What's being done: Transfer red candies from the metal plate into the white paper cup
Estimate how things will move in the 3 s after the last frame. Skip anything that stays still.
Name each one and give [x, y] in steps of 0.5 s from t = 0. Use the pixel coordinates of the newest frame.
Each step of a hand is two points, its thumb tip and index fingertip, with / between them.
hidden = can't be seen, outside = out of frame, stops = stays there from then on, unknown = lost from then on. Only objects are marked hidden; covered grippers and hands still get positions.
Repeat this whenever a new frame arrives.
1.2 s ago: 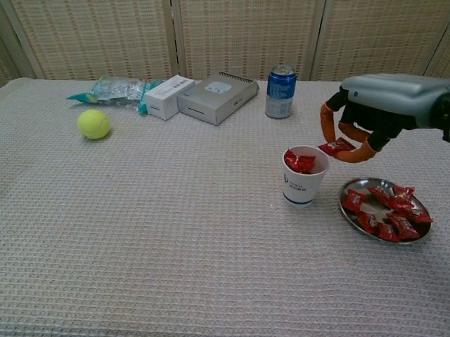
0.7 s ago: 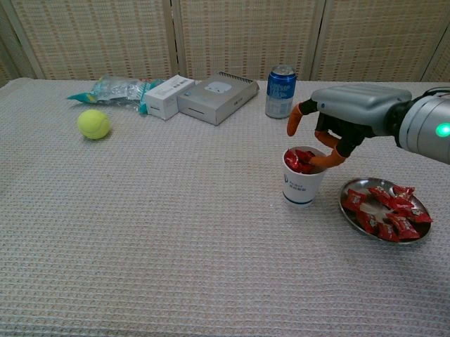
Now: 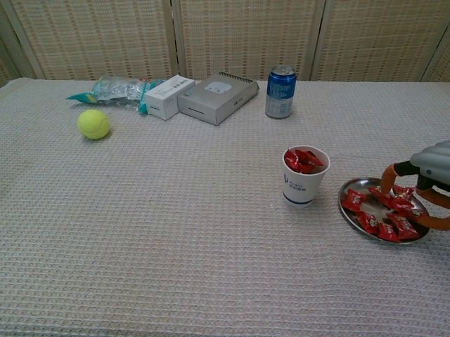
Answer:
red wrapped candy: [403, 226] [403, 226] [403, 225] [400, 216] [367, 182] [310, 153] [303, 159]
right robot hand with orange fingertips: [416, 219]/[385, 192] [419, 234]/[388, 209] [411, 232]/[390, 214] [407, 223]/[391, 208] [371, 189]/[361, 174] [312, 161]/[305, 147] [321, 157]/[298, 128]

